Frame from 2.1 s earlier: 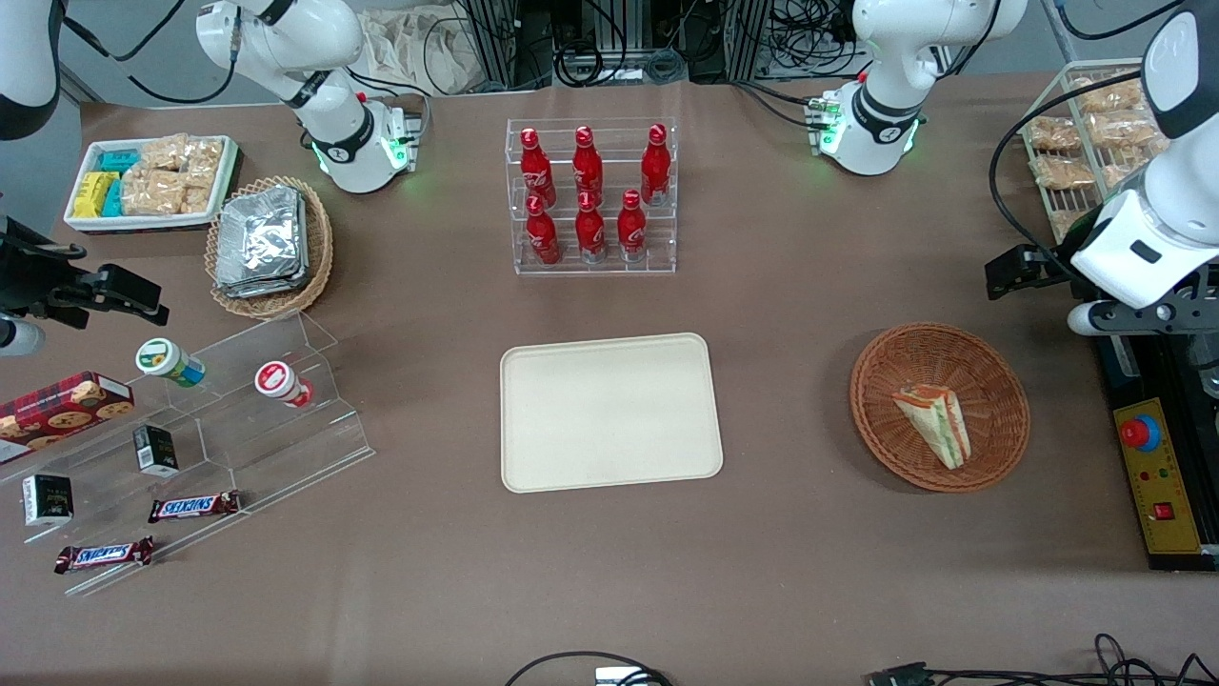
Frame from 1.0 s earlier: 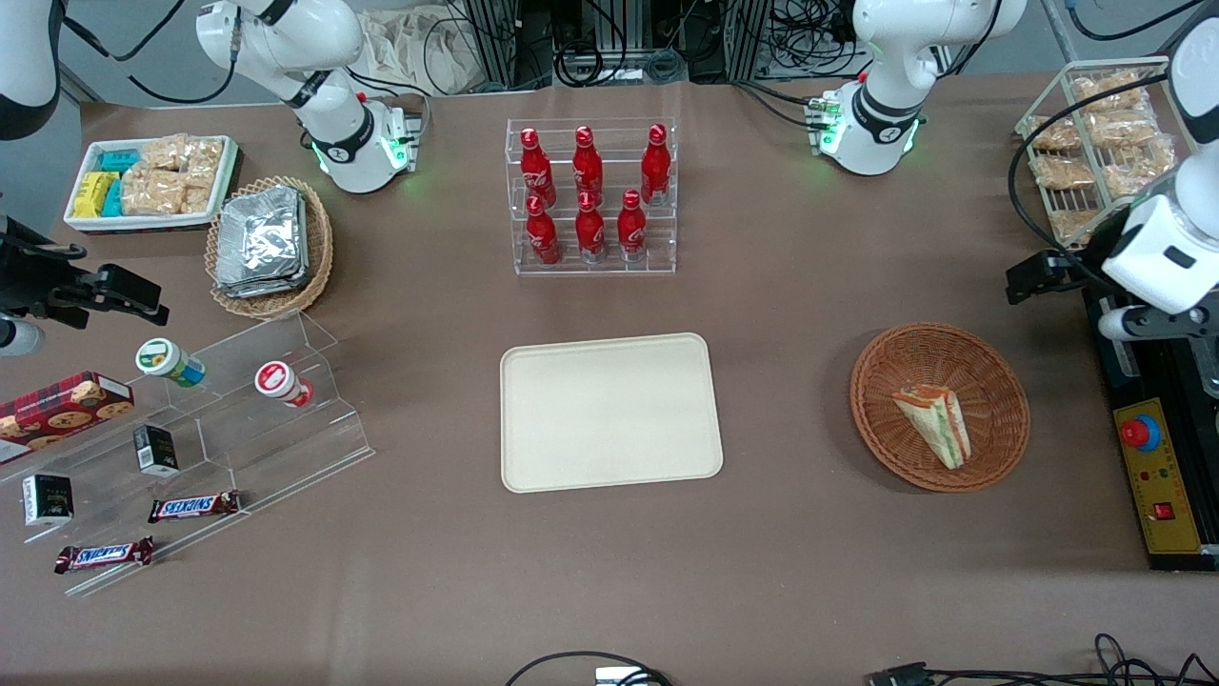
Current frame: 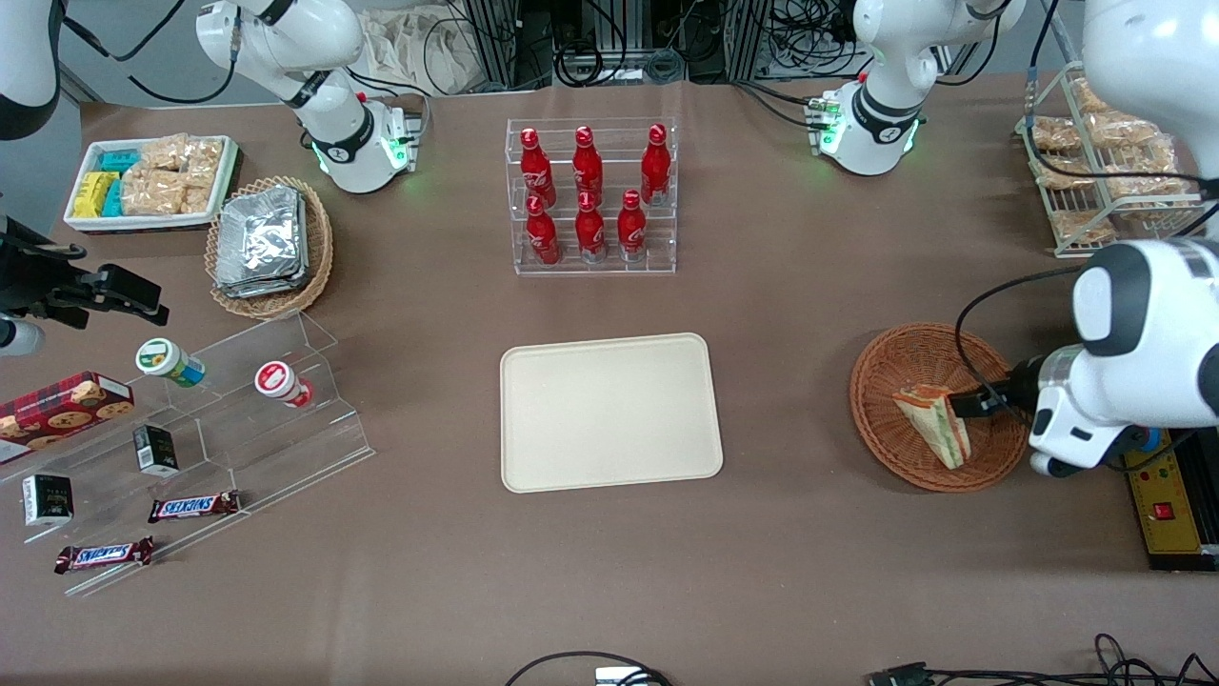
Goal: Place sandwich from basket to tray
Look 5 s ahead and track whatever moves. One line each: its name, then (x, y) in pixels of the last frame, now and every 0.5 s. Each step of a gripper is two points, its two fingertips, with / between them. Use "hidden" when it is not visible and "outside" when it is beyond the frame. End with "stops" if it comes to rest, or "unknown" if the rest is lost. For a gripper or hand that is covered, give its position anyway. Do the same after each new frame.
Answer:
wrapped triangular sandwich: (935, 423) (935, 423) (935, 423) (935, 423) (938, 422) (936, 401) (877, 381) (807, 372) (757, 374) (721, 382) (700, 389)
gripper: (954, 401)/(1006, 379) (932, 422)/(980, 400) (916, 427)/(961, 405) (910, 424)/(953, 403) (925, 418)/(942, 409) (930, 397)/(949, 389) (858, 369)/(879, 365) (789, 362)/(810, 362) (733, 363)/(754, 363) (700, 373)/(718, 373) (678, 382)/(696, 382)

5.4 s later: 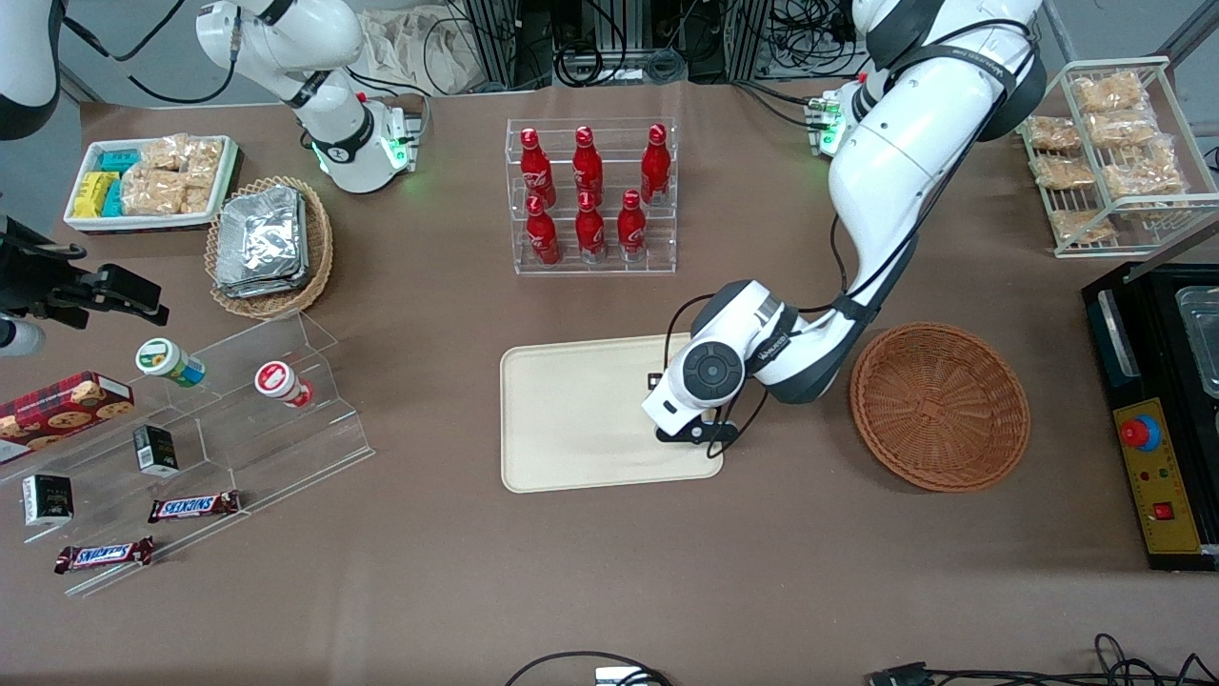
gripper: (676, 385)/(694, 384) (669, 403)/(719, 401) (781, 400)/(845, 391) (935, 332)/(1008, 321) (1020, 292)/(1100, 285) (996, 273)/(1074, 268) (990, 257)/(1068, 250) (989, 265)/(1068, 256) (1001, 281)/(1075, 271) (998, 287)/(1072, 278) (1000, 290)/(1074, 283)

